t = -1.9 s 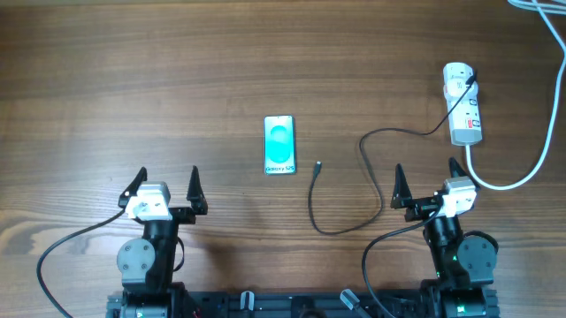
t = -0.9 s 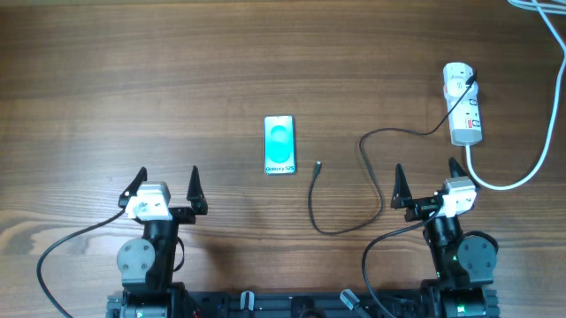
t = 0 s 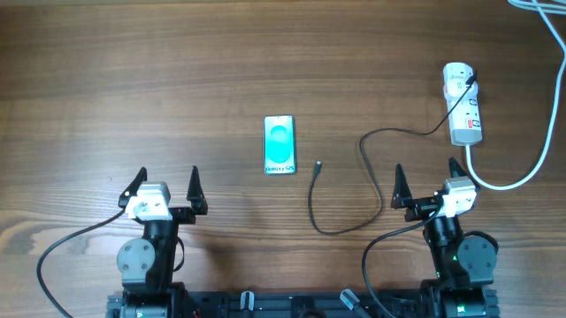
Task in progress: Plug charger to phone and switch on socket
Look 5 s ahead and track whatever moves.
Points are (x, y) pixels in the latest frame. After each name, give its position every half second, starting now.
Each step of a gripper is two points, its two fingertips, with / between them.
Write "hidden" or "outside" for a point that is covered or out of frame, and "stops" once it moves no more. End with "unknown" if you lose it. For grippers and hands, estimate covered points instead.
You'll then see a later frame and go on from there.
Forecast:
robot's left gripper: (146, 169)/(194, 168) (154, 168)/(200, 169) (181, 157)/(218, 182) (184, 140)/(220, 142) (232, 151)/(264, 144) (238, 136)/(287, 127) (250, 125)/(294, 119) (260, 128)/(302, 125) (261, 134)/(301, 133) stops

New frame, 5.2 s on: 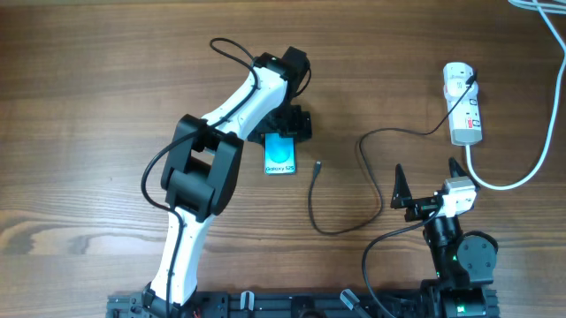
blue-screen Galaxy phone: (279, 145) (279, 145) (279, 145) (278, 148) (301, 137) (307, 107) (298, 87) (289, 84) (282, 81) (278, 79) (278, 79)
robot's left gripper: (263, 142)/(301, 141) (262, 145)/(299, 144) (264, 147)/(294, 147) (266, 148)/(292, 147) (289, 144)/(315, 135) (313, 116)/(324, 89) (293, 99)/(297, 67) (289, 99)/(293, 65) (276, 93)/(278, 59) stops
robot's right gripper: (399, 165)/(448, 159) (399, 165)/(448, 159) (399, 165)/(448, 159) (399, 165)/(448, 159) (399, 165)/(448, 159) (399, 165)/(448, 159) (399, 165)/(448, 159) (399, 165)/(448, 159) (396, 165)/(433, 162) (414, 154)/(452, 152) (398, 147)/(439, 159)

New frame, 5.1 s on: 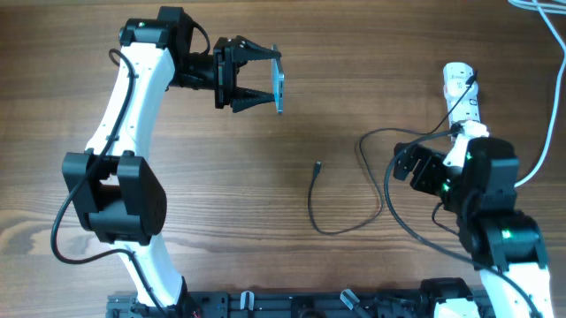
robot's right gripper: (398, 147)/(439, 160) (391, 154)/(432, 166) (378, 144)/(418, 148) (365, 142)/(403, 137) (305, 134)/(347, 121) (261, 107)/(307, 96) (263, 89)/(295, 84) (264, 85)/(291, 81) (263, 84)/(286, 81) (269, 82)/(281, 80) (277, 79)/(278, 79)

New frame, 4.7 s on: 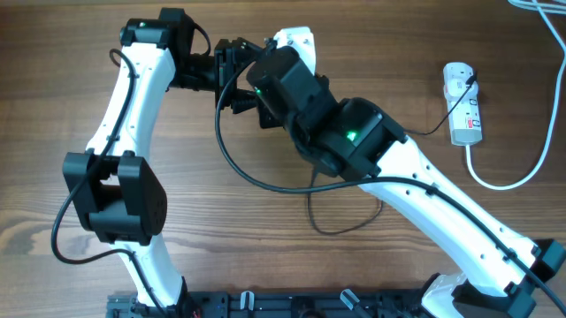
robot's left gripper: (277, 95)/(279, 60) (277, 102)/(280, 50) (279, 88)/(280, 67) (279, 85)/(280, 71) (278, 77)/(278, 76) (260, 83)/(260, 82) (219, 105)/(219, 105) stops
robot's right gripper: (276, 81)/(281, 80) (277, 77)/(278, 78) (284, 85)/(284, 86) (284, 83)/(284, 84) (280, 70)/(283, 87) (332, 65)/(381, 93) (324, 135)/(355, 141) (305, 168)/(327, 172) (309, 172)/(324, 175) (312, 177)/(323, 179) (314, 177)/(320, 179)

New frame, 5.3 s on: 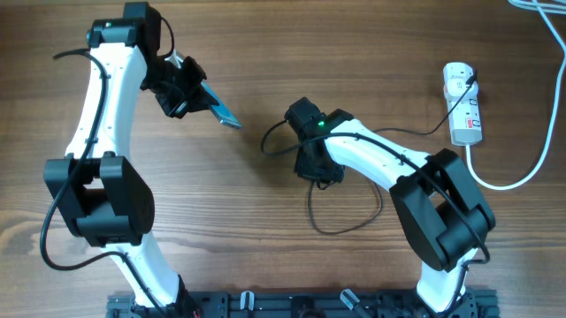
blue-screen Galaxy phone: (215, 101) (227, 87) (238, 74) (282, 81) (290, 86) (290, 88) (289, 89) stops
black charger cable: (368, 166) (366, 165) (364, 164) (360, 161) stops
robot's left gripper: (216, 106)/(216, 106) (216, 106)/(216, 106) (237, 78)/(238, 78) (289, 88)/(289, 88) (289, 92)/(290, 92) (290, 94)/(290, 93) (290, 96)/(290, 96) (287, 97)/(288, 97) stops
robot's right gripper: (313, 177)/(317, 178) (314, 177)/(315, 177) (297, 172)/(298, 172) (292, 160)/(292, 160) (292, 149)/(292, 149) (292, 149)/(292, 149) (291, 149)/(291, 149) stops

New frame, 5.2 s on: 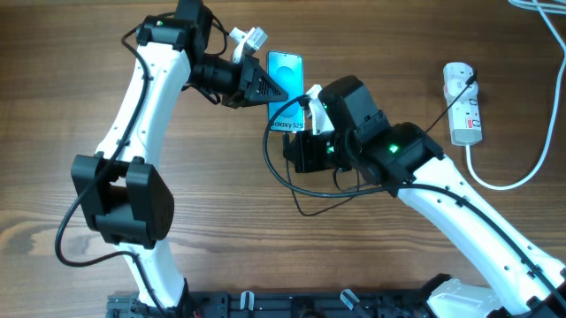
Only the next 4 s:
blue-screen Galaxy phone: (286, 92) (282, 90) (282, 90) (287, 103) (285, 109) (289, 121) (296, 129) (297, 132) (294, 134)
black charger cable: (357, 158) (357, 158) (356, 158) (356, 163) (355, 163) (358, 166) (362, 168) stops
robot's left gripper: (286, 99)/(286, 98) (282, 97)/(282, 97) (281, 96)/(282, 96) (286, 109)/(286, 109) (285, 114)/(285, 114) (290, 126)/(290, 126) (297, 133)/(297, 133) (297, 136)/(298, 136) (292, 137)/(298, 136)
robot's right gripper: (287, 150)/(288, 150) (284, 146)/(284, 146) (282, 144)/(284, 144) (289, 128)/(326, 129) (317, 144)/(360, 152) (318, 149)/(361, 155) (319, 154)/(362, 159) stops

